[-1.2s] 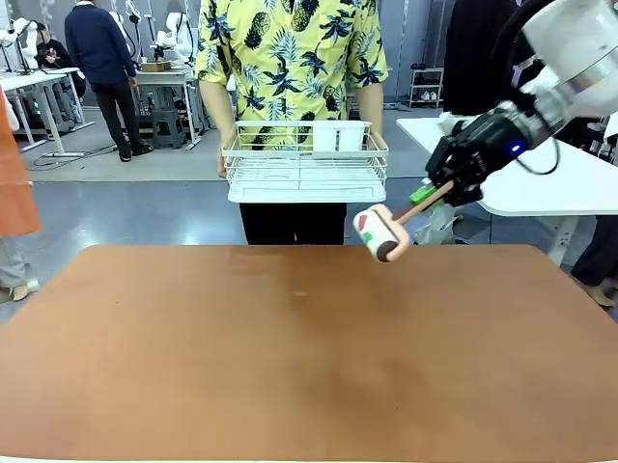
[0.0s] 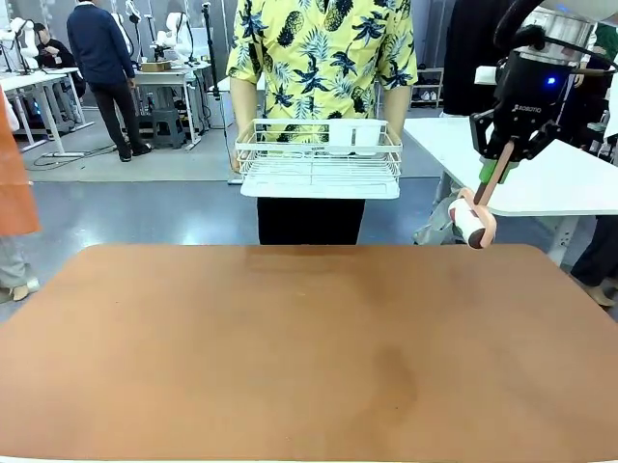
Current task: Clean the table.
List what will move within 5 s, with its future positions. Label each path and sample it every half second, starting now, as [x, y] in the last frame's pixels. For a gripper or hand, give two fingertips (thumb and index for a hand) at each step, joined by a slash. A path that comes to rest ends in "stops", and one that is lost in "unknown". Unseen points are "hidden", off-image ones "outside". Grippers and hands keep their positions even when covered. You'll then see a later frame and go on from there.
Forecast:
white wire dish rack: [320, 159] [315, 171] [299, 198] [303, 235] [306, 265] stops
pink lint roller: [480, 205] [480, 205] [480, 205] [480, 205] [480, 205] [480, 205] [480, 205] [481, 205] [488, 199] [483, 202] [484, 222]
human hand on the left: [242, 144]/[238, 170] [237, 155]/[232, 180] [218, 179]/[211, 206] [208, 206]/[202, 226] [203, 227]/[199, 242] [220, 226]/[216, 241] [237, 224]/[234, 240] [221, 217]/[216, 231] [219, 212]/[212, 227] [235, 213]/[229, 227] [247, 210]/[241, 224]
human hand on the right: [393, 142]/[394, 168] [392, 153]/[393, 179] [383, 176]/[386, 201] [401, 209]/[407, 231] [412, 235]/[419, 254] [396, 229]/[402, 246] [381, 222]/[385, 239] [337, 209]/[344, 225] [332, 202]/[338, 218] [343, 203]/[349, 219] [351, 203]/[357, 219]
robot's right gripper: [498, 180]/[486, 179] [499, 180]/[487, 179] [499, 180]/[487, 179] [499, 180]/[487, 179] [499, 180]/[487, 179] [499, 180]/[487, 179] [499, 180]/[487, 179] [499, 180]/[487, 179] [506, 175]/[494, 172] [499, 185]/[491, 180] [497, 211]/[494, 203]

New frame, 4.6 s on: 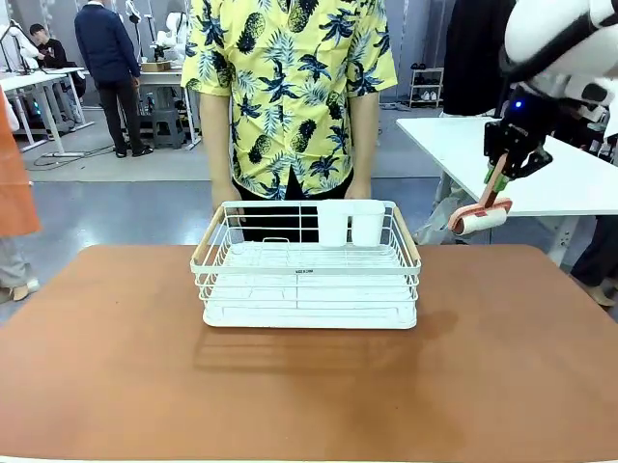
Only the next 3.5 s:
pink lint roller: [482, 204] [485, 227] [487, 249] [484, 259] [482, 268] [482, 276] [485, 296] [485, 296]
human hand on the left: [239, 213]/[234, 227] [249, 209]/[242, 223] [257, 206]/[249, 220] [258, 206]/[251, 219] [260, 206]/[253, 219] [263, 206]/[256, 220] [266, 206]/[259, 221] [274, 208]/[267, 223]
human hand on the right: [346, 204]/[351, 219] [352, 202]/[358, 218] [358, 202]/[364, 218] [358, 201]/[364, 218] [358, 201]/[364, 217] [361, 202]/[367, 218] [366, 203]/[372, 219] [377, 205]/[382, 221]
robot's right gripper: [498, 189]/[491, 183] [499, 217]/[495, 209] [500, 242]/[497, 233] [494, 251]/[492, 242] [495, 260]/[491, 245] [503, 271]/[493, 240] [524, 275]/[507, 239] [529, 270]/[511, 234]

